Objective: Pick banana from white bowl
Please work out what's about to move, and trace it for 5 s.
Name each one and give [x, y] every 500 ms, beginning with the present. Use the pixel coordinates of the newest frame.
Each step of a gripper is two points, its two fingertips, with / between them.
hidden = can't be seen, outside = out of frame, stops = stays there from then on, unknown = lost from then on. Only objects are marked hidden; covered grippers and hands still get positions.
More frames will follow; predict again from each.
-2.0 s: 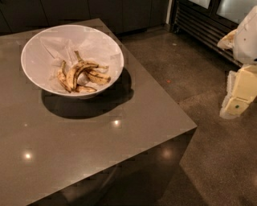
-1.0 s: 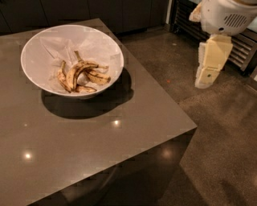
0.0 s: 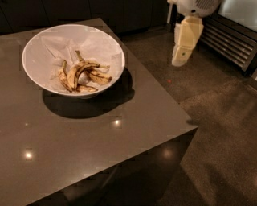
robot gripper: [178, 64]/[169, 1] [167, 54]/[155, 0] [152, 48]/[138, 0] [137, 45]/[121, 0] [131, 42]/[113, 0] [122, 47]/[103, 3] [108, 55]/[88, 10] [108, 56]/[86, 12] [104, 58]/[80, 17] [101, 65]/[78, 26] [99, 71]/[76, 33]

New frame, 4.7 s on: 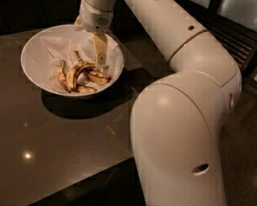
brown-spotted yellow banana: [80, 71] [80, 71] [80, 71] [80, 71] [80, 71] [80, 71] [80, 71] [79, 71] [79, 73] [77, 68] [75, 64]
robot gripper: [100, 68]/[77, 29] [98, 72]/[76, 35] [94, 75]/[75, 41] [90, 76]/[74, 47] [88, 77]/[74, 52] [88, 79]/[74, 55] [88, 80]/[74, 58] [87, 80]/[76, 61] [84, 78]/[78, 66] [81, 73]/[76, 61] [79, 68]/[74, 57]

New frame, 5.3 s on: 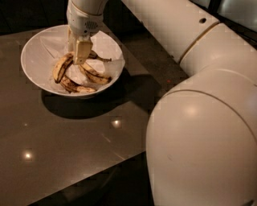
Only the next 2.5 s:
brown-spotted yellow banana: [74, 61] [72, 64] [70, 68] [68, 72] [67, 76] [66, 80]
robot gripper: [78, 64]/[72, 54] [76, 68]/[71, 57] [75, 71]/[69, 60] [73, 75]/[68, 63] [73, 81]/[69, 68] [73, 85]/[69, 71]

